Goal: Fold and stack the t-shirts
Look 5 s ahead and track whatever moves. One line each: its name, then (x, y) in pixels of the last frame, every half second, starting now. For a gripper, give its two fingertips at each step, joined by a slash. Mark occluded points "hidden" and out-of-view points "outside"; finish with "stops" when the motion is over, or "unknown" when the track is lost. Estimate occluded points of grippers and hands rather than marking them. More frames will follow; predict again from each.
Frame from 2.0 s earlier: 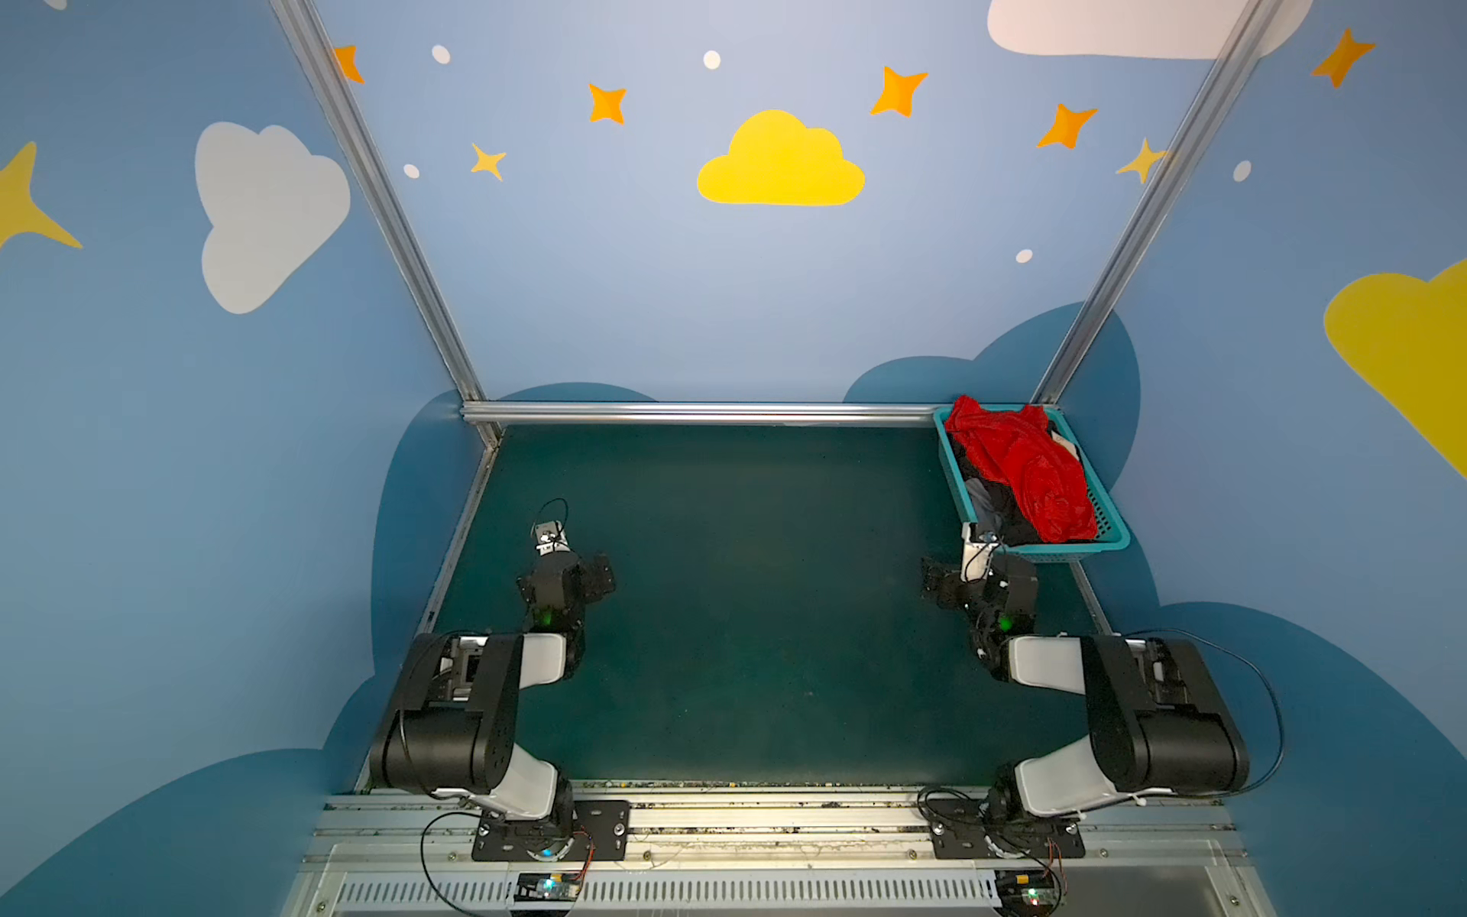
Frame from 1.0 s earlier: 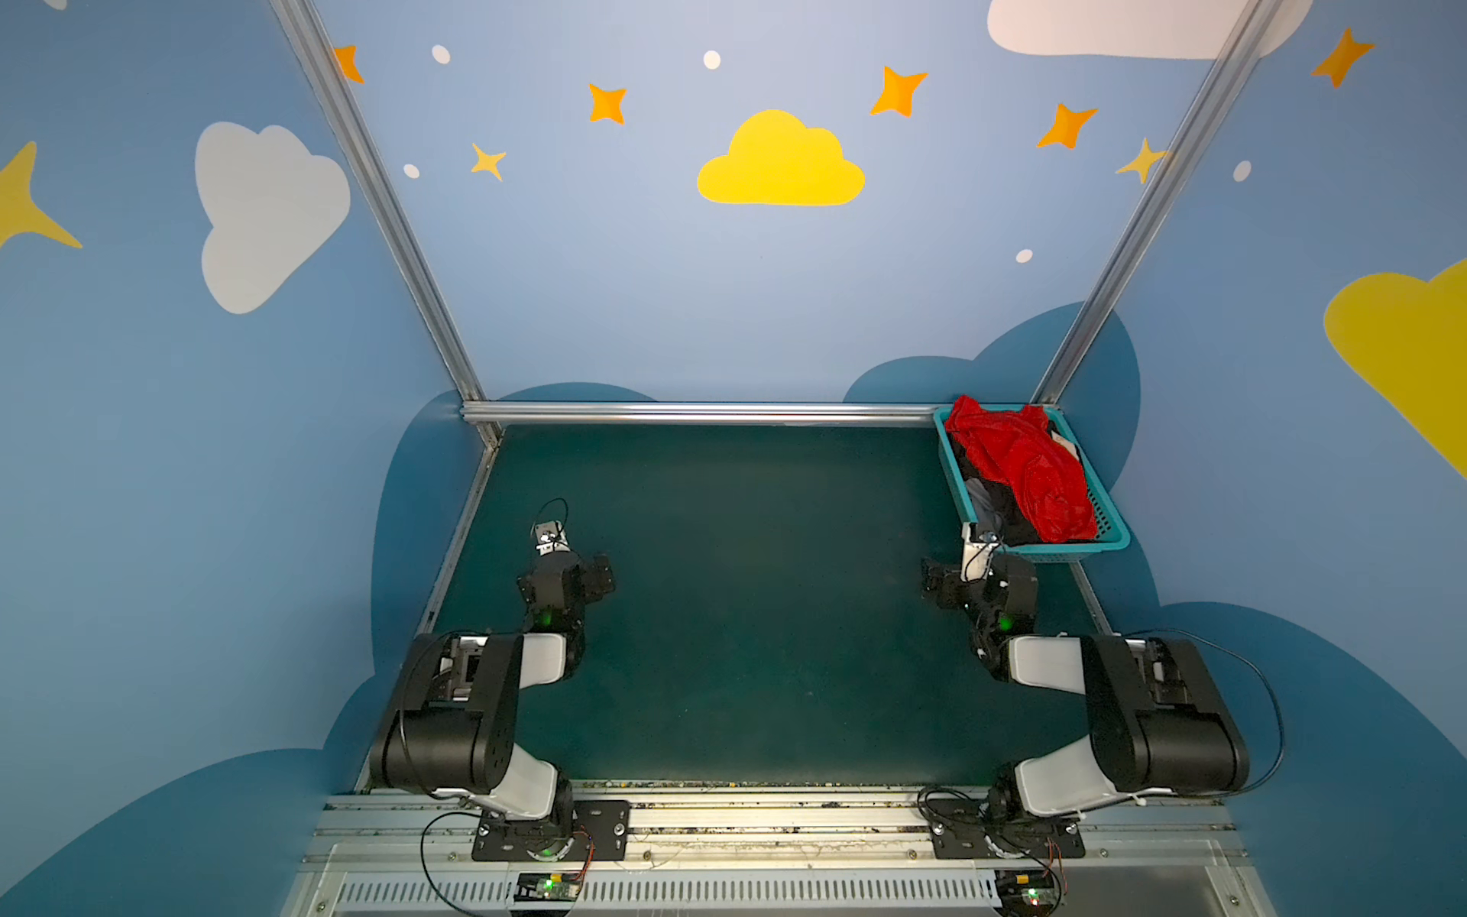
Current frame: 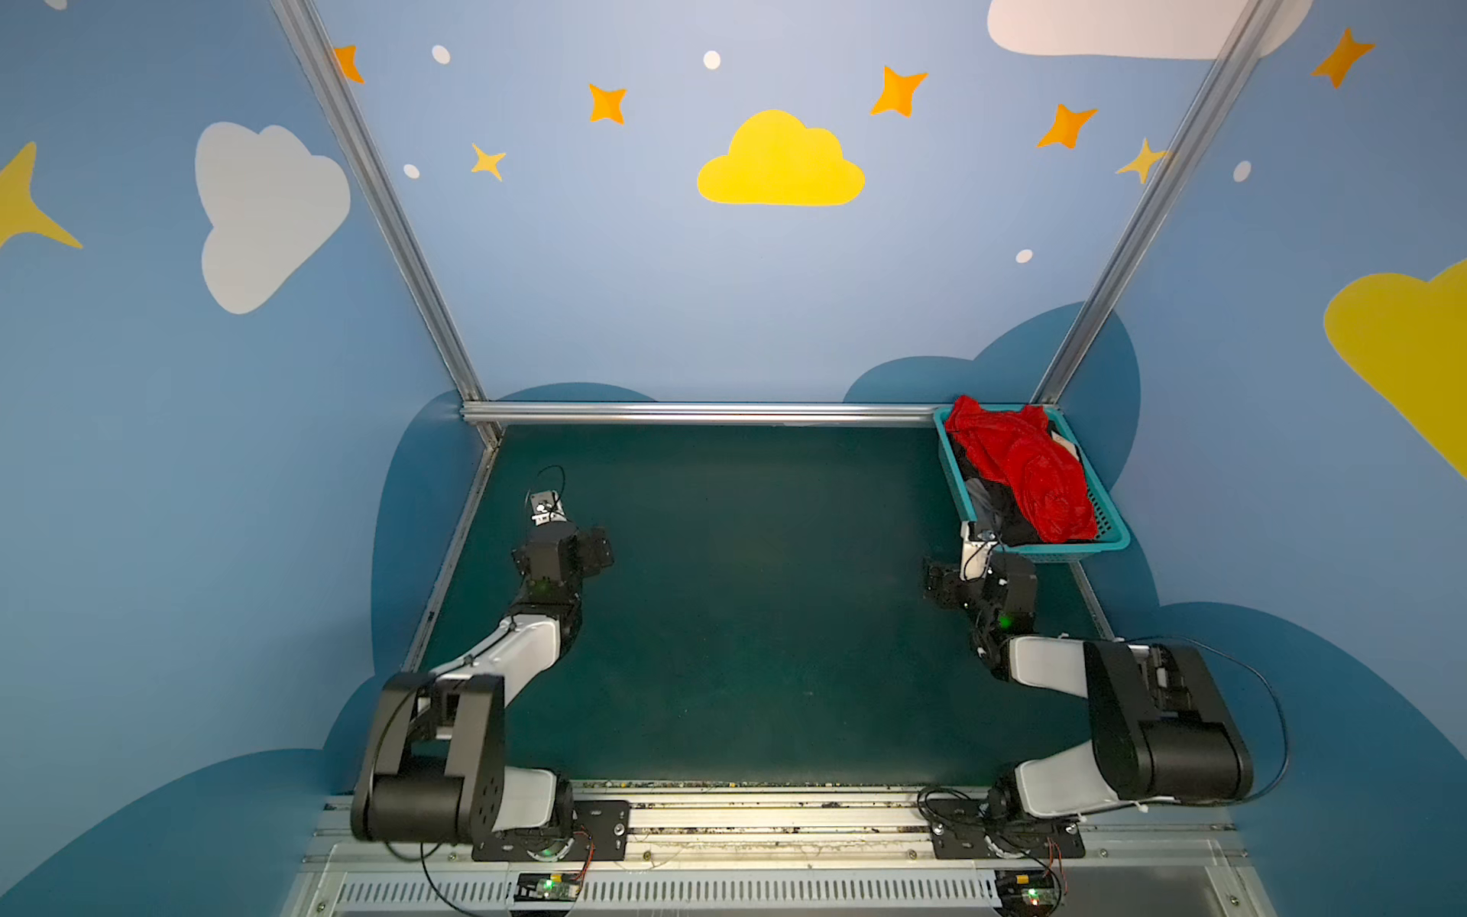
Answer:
red t-shirt: (1029, 463) (1029, 463) (1029, 463) (1029, 463) (1029, 463) (1026, 463) (1000, 468) (926, 487) (857, 505) (788, 586) (736, 617)
left gripper: (601, 532)/(612, 562) (596, 475)/(607, 523) (635, 495)/(644, 534) (631, 501)/(640, 541) (628, 508)/(635, 548) (625, 511)/(633, 552) (623, 510)/(633, 551) (623, 505)/(633, 544) (622, 470)/(633, 509) (627, 487)/(634, 524) (635, 495)/(639, 536)
right gripper: (928, 562)/(924, 589) (919, 555)/(917, 589) (947, 488)/(940, 527) (969, 471)/(964, 503) (991, 453)/(987, 478) (1000, 447)/(998, 458) (982, 431)/(982, 439) (955, 405)/(955, 412) (890, 432)/(891, 439) (762, 514)/(767, 523) (754, 539)/(777, 562)

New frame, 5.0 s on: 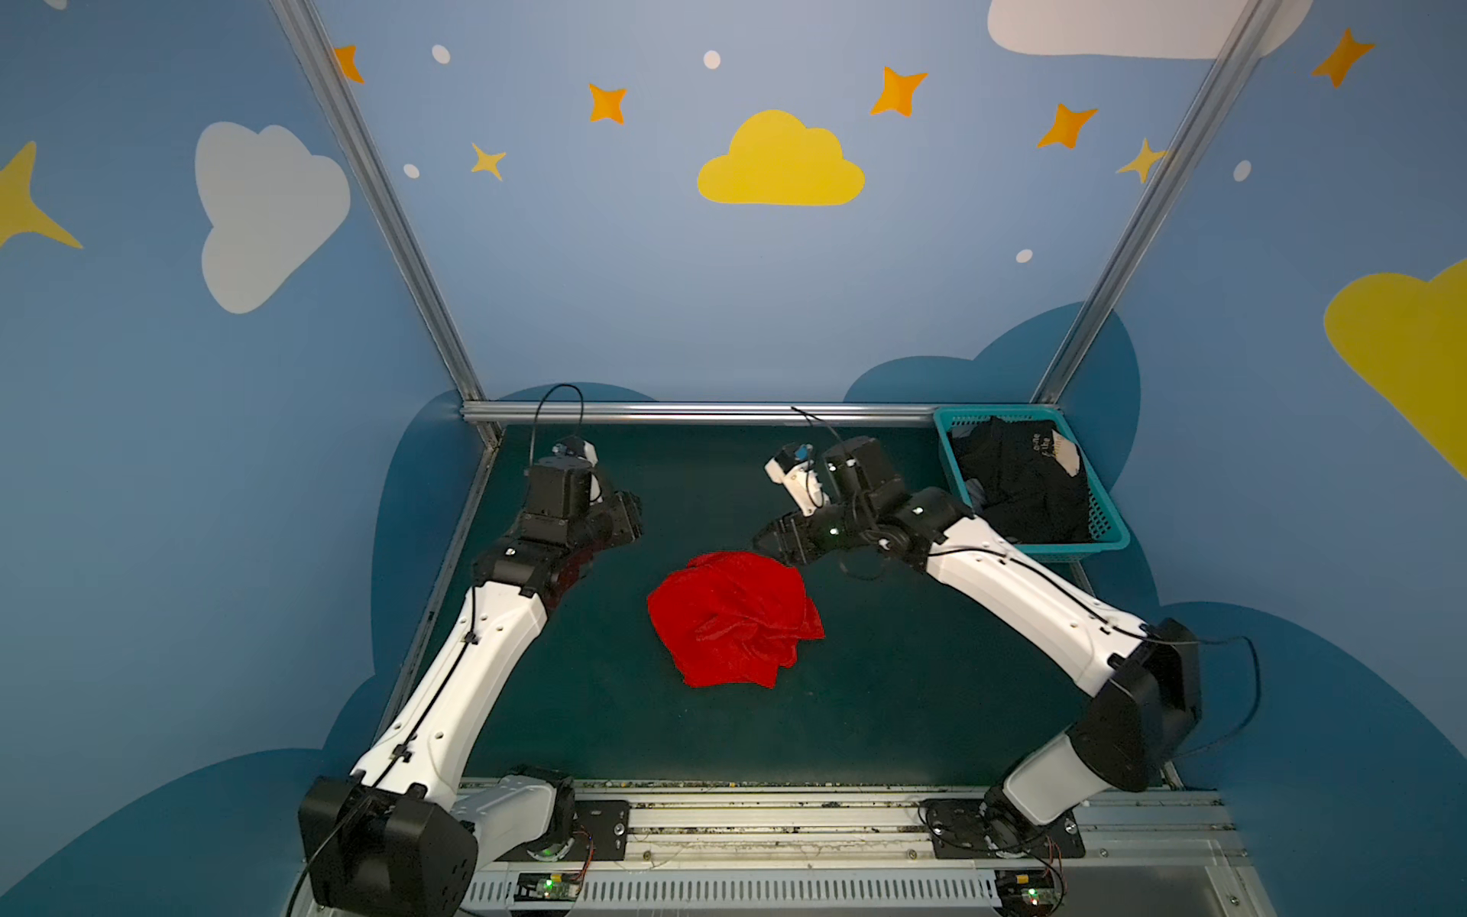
red t-shirt: (736, 617) (736, 617) (740, 621) (740, 621) (736, 617) (715, 591) (713, 580) (704, 589) stops
left gripper: (635, 495)/(639, 536) (722, 619)/(694, 633) (727, 644)/(694, 642) (720, 640)/(710, 640) (713, 603)/(706, 607) (662, 495)/(658, 497) (660, 449)/(656, 454) (639, 452)/(635, 456) (610, 456)/(605, 461) (605, 456)/(601, 461) (598, 456)/(593, 461)
right gripper: (754, 539)/(777, 562) (818, 566)/(825, 582) (809, 575)/(821, 591) (809, 578)/(821, 594) (809, 580)/(821, 596) (811, 585)/(825, 601) (811, 587)/(823, 603) (793, 585)/(805, 601) (789, 605)/(798, 626) (807, 612)/(811, 621) (832, 579)/(835, 587)

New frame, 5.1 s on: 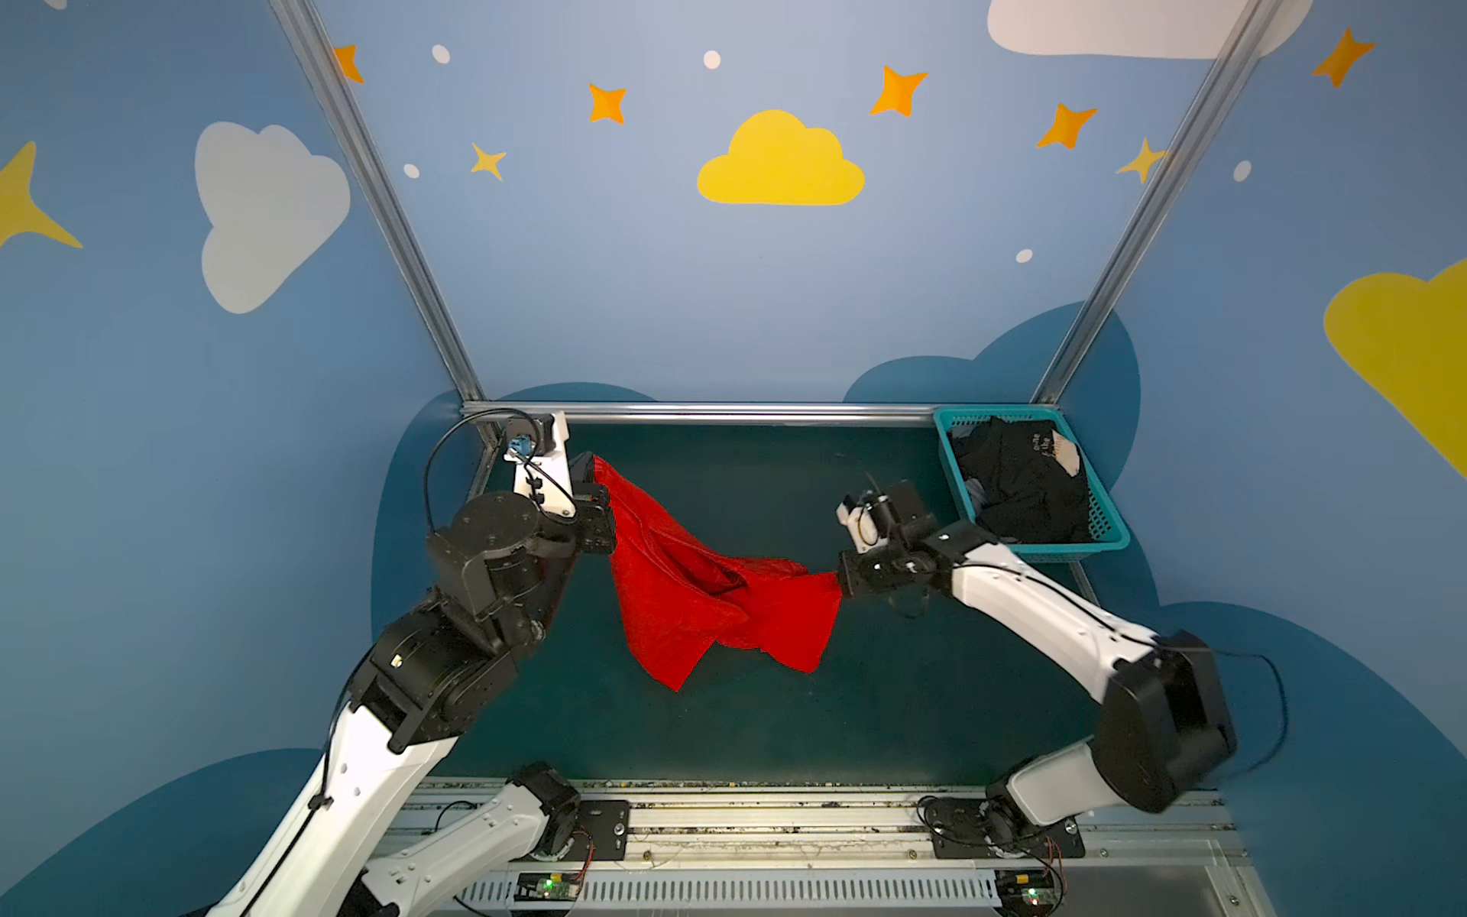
red t-shirt: (706, 591) (750, 572) (792, 550) (816, 530) (793, 531) (777, 571) (762, 609) (769, 624) stops
left gripper: (596, 456)/(591, 461) (604, 479)/(600, 484) (627, 511)/(623, 516) (683, 558)/(678, 563) (797, 631)/(791, 641) (827, 659)/(810, 681) (841, 679)/(814, 713) (703, 617)/(685, 663) (651, 601)/(642, 640) (715, 679)/(679, 684) (738, 712)/(690, 699)
right gripper: (839, 571)/(841, 578) (885, 490)/(886, 497) (902, 423)/(903, 430) (877, 371)/(878, 378) (766, 378)/(771, 387) (734, 429)/(747, 448) (704, 481)/(725, 508) (705, 549)/(728, 571) (701, 604)/(723, 629) (787, 527)/(801, 540) (798, 522)/(810, 534)

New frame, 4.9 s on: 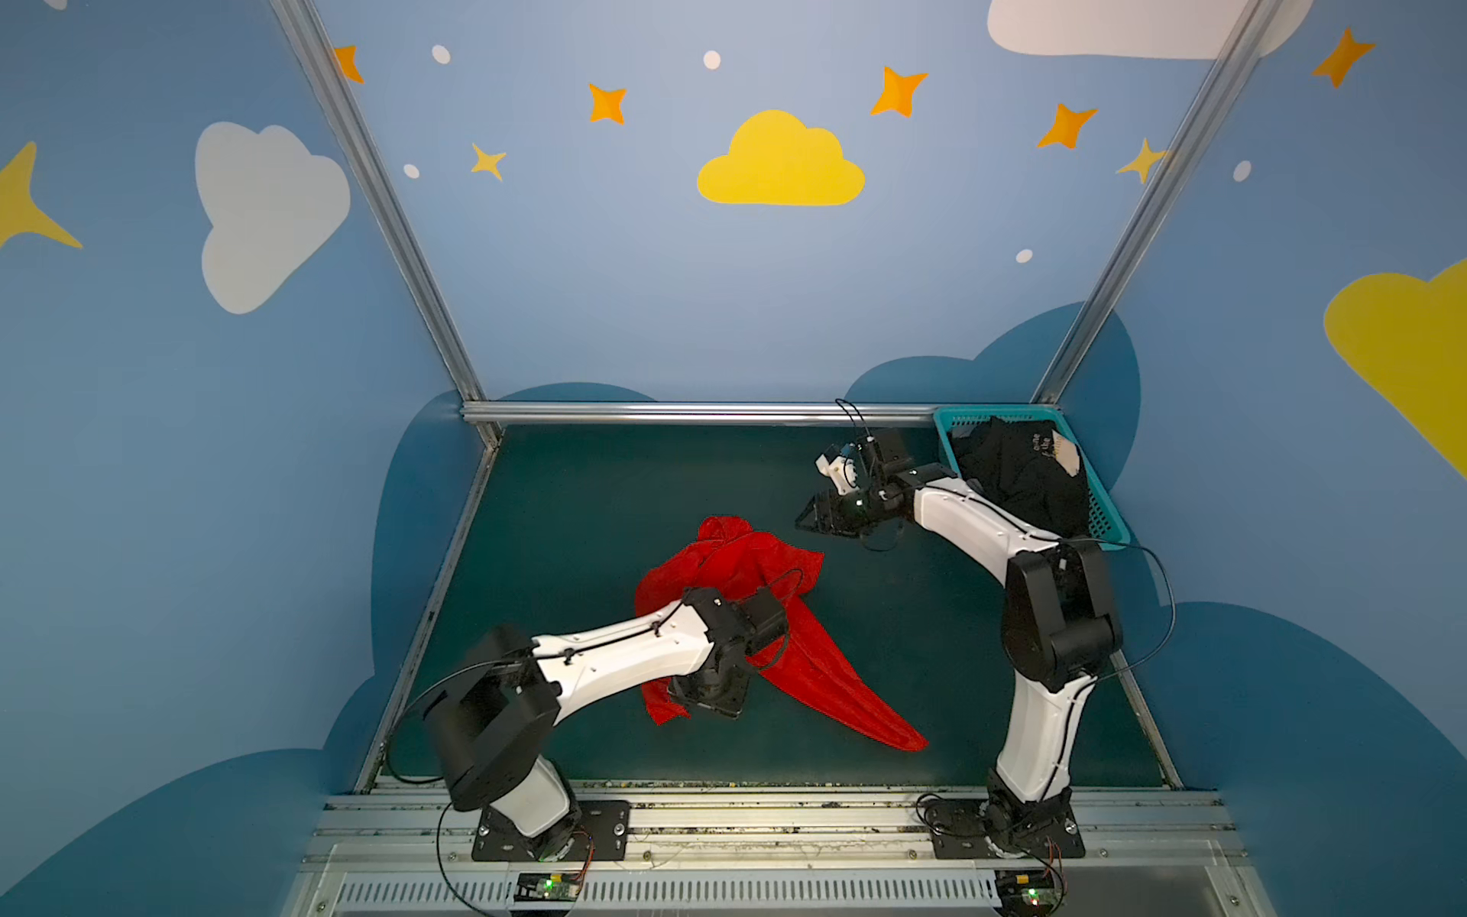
left gripper: (738, 711)/(692, 699) (733, 717)/(681, 699) (724, 722)/(676, 700) (724, 719)/(675, 700) (725, 714)/(682, 693) (730, 720)/(688, 695) (724, 724)/(677, 700) (719, 724)/(669, 705) (704, 729)/(659, 716) (694, 733)/(651, 730) (679, 744)/(640, 739)

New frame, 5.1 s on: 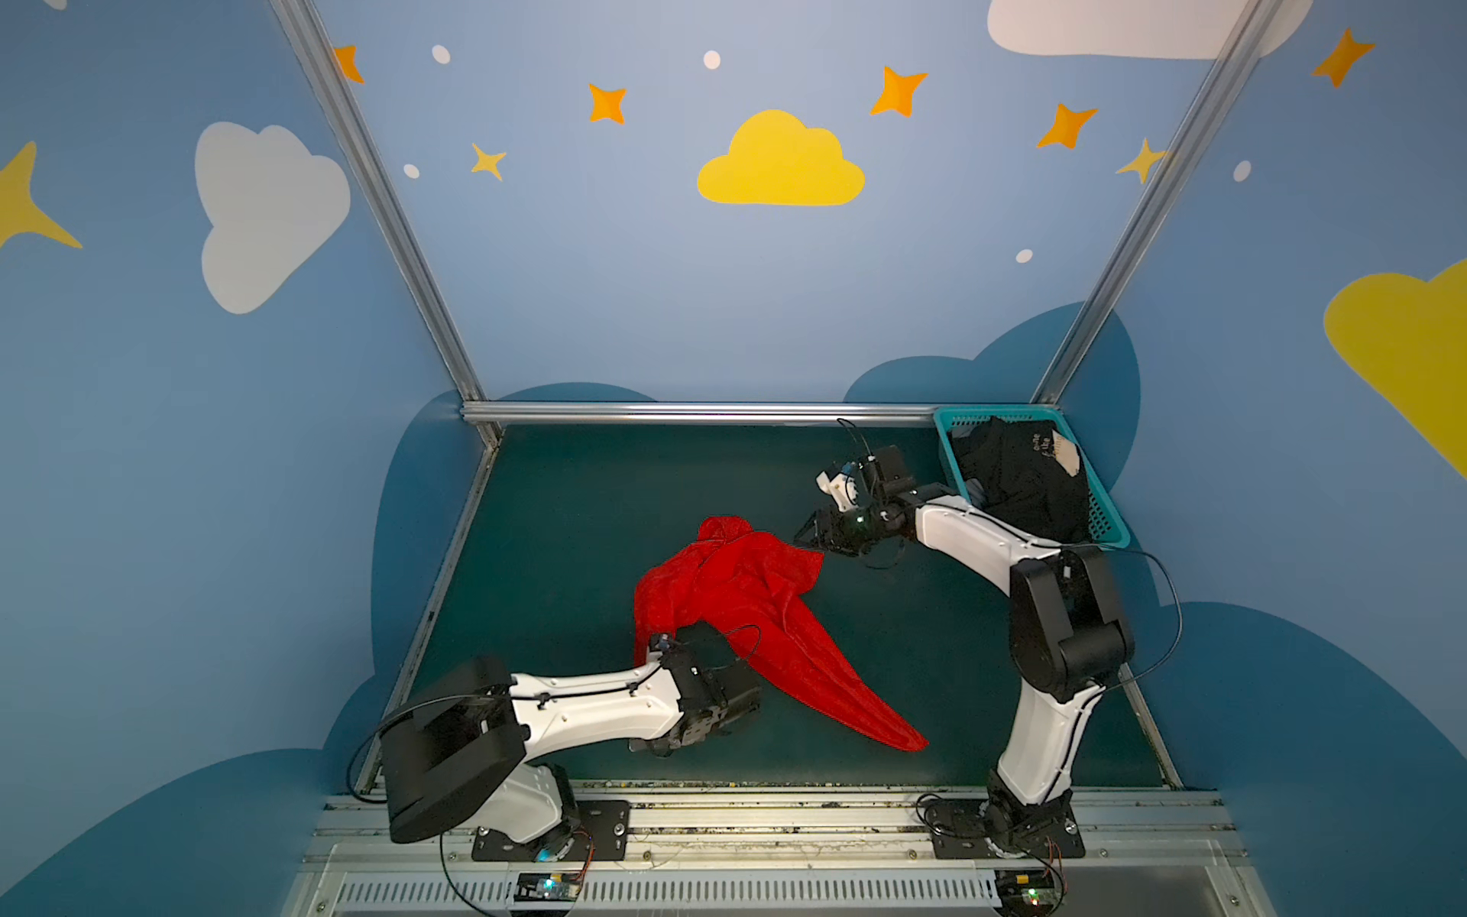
red t-shirt: (759, 626) (759, 626) (761, 622) (763, 618) (763, 617) (763, 613) (751, 593) (719, 555) (705, 526) (731, 463) (729, 413)
left gripper: (674, 747)/(637, 740) (662, 732)/(648, 729) (654, 672)/(646, 670) (645, 625)/(638, 622) (637, 608)/(630, 607) (621, 578)/(614, 579) (587, 516)/(581, 519) (537, 455)/(531, 457) (529, 391)/(522, 393) (610, 298)/(603, 299) (614, 343)/(609, 348)
right gripper: (793, 536)/(809, 550) (794, 540)/(811, 554) (806, 538)/(821, 552) (814, 542)/(831, 556) (814, 550)/(828, 561) (817, 538)/(821, 545) (846, 495)/(848, 501) (905, 441)/(905, 448) (940, 390)/(940, 397) (923, 331)/(923, 337) (925, 357)/(926, 364)

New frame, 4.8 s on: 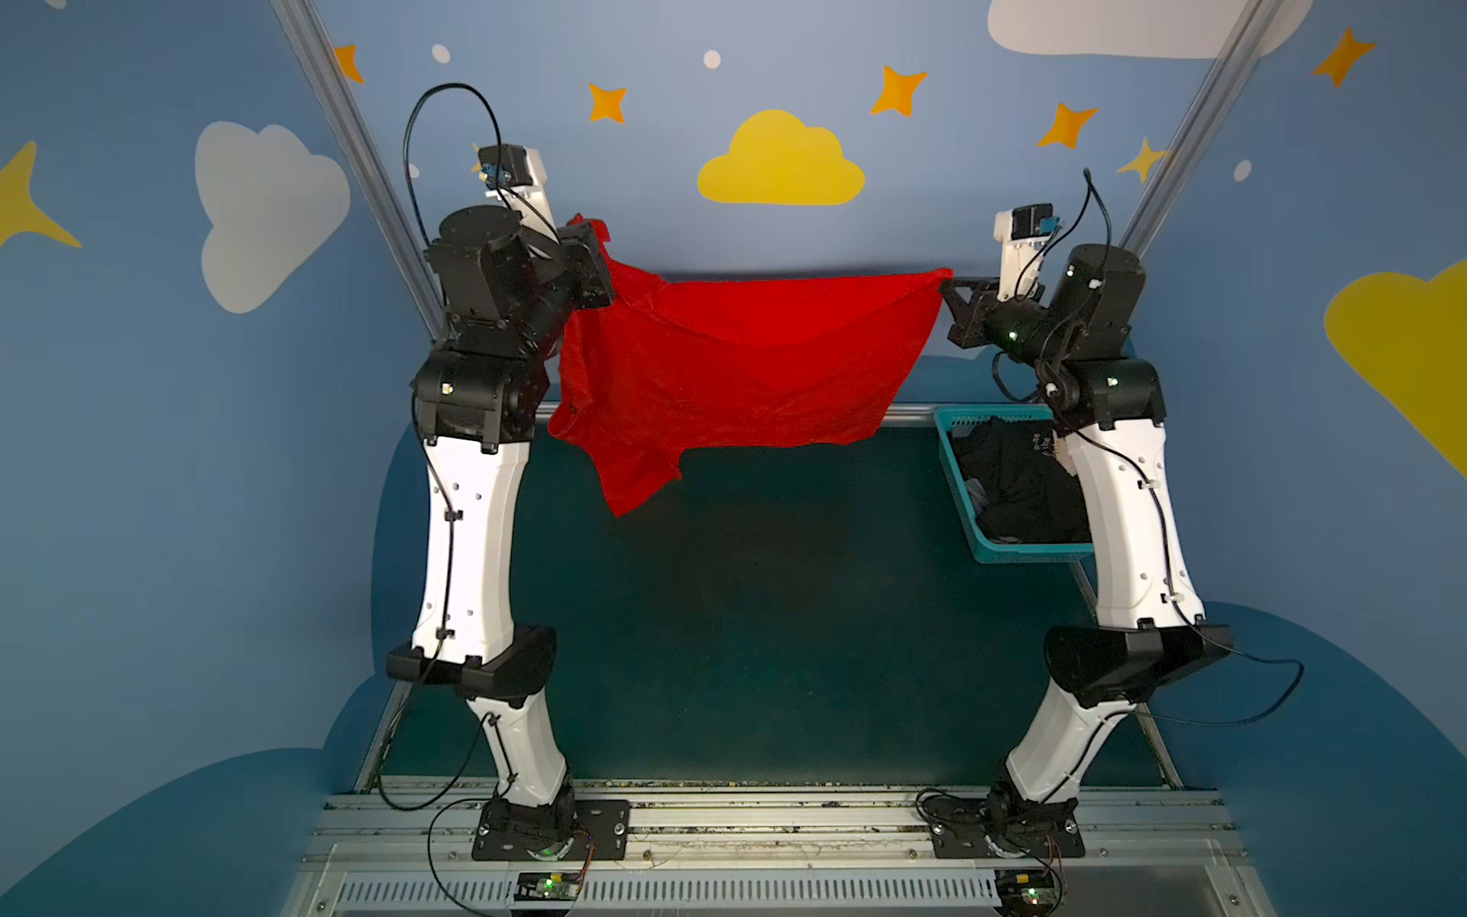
red t-shirt: (724, 362) (736, 488) (736, 547) (741, 561) (747, 569) (747, 569) (747, 569) (738, 575) (727, 582) stops
left gripper: (589, 227)/(582, 229) (651, 518)/(649, 525) (655, 652)/(651, 658) (644, 659)/(634, 677) (630, 646)/(614, 679) (607, 612)/(578, 642) (614, 581)/(578, 609) (603, 594)/(564, 614) (596, 562)/(552, 582) (621, 585)/(578, 610) (621, 621)/(578, 643)
right gripper: (947, 280)/(947, 287) (892, 472)/(894, 479) (906, 573)/(908, 582) (907, 580)/(917, 593) (905, 573)/(926, 589) (842, 571)/(857, 583) (815, 573)/(829, 582) (828, 582)/(839, 589) (834, 587)/(846, 594) (711, 649)/(729, 660) (675, 688)/(690, 703)

